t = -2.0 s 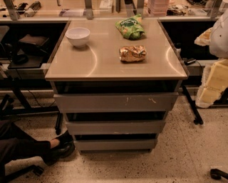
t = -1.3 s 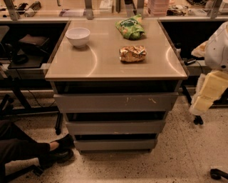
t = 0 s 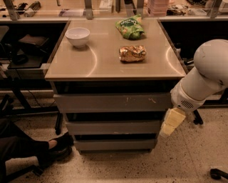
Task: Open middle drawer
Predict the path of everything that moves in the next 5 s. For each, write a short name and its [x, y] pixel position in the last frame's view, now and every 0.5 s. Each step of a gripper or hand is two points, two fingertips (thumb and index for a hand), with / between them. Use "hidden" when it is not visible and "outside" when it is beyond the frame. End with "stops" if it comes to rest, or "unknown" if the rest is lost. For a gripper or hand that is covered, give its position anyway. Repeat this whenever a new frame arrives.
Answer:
robot gripper: [162, 135]/[171, 92] [150, 144]/[160, 99] [138, 152]/[148, 104] [137, 149]/[148, 103] [134, 153]/[146, 109] [132, 144]/[145, 105] [131, 142]/[144, 105] [130, 145]/[143, 114] [129, 147]/[141, 123] [128, 141]/[139, 120] [126, 134]/[138, 117]

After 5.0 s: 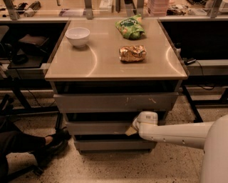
grey middle drawer: [116, 120] [116, 120] [116, 120] [116, 120] [115, 121] [116, 121] [116, 122] [116, 123] [116, 124] stops
robot gripper: [126, 134]/[138, 117] [127, 135]/[138, 117] [128, 133]/[138, 118] [130, 132]/[138, 119] [130, 132]/[139, 119] [130, 132]/[139, 119] [131, 133]/[139, 119] [131, 134]/[139, 121] [132, 137]/[140, 124] [132, 138]/[140, 125] [132, 139]/[140, 126]
human hand: outside outside [5, 147]/[2, 152] outside outside outside outside outside [6, 157]/[15, 149] [6, 160]/[14, 153] [6, 163]/[14, 157]

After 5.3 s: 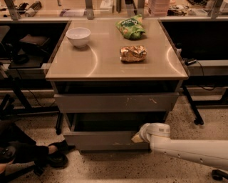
grey middle drawer: [116, 126] [116, 127] [116, 128] [116, 128] [116, 128] [116, 129] [116, 130] [116, 131] [116, 132] [116, 134] [116, 134]
robot gripper: [133, 140]/[140, 127] [133, 141]/[140, 128] [133, 142]/[140, 129] [133, 143]/[140, 129] [133, 143]/[141, 130] [133, 144]/[141, 131] [133, 145]/[141, 132] [133, 148]/[141, 135] [133, 149]/[140, 137] [134, 153]/[141, 139] [134, 153]/[141, 140]

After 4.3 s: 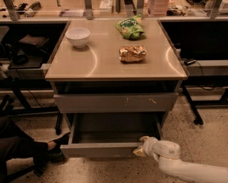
grey middle drawer: [116, 134] [116, 134] [117, 135] [117, 136] [117, 137] [117, 138] [117, 139] [117, 139] [117, 140] stops
robot gripper: [134, 152]/[140, 139] [134, 153]/[141, 140] [135, 154]/[141, 141] [135, 156]/[142, 143] [136, 157]/[142, 144] [136, 159]/[143, 146] [136, 160]/[144, 147] [136, 161]/[144, 148] [137, 162]/[145, 149] [137, 164]/[145, 150] [138, 165]/[146, 151]

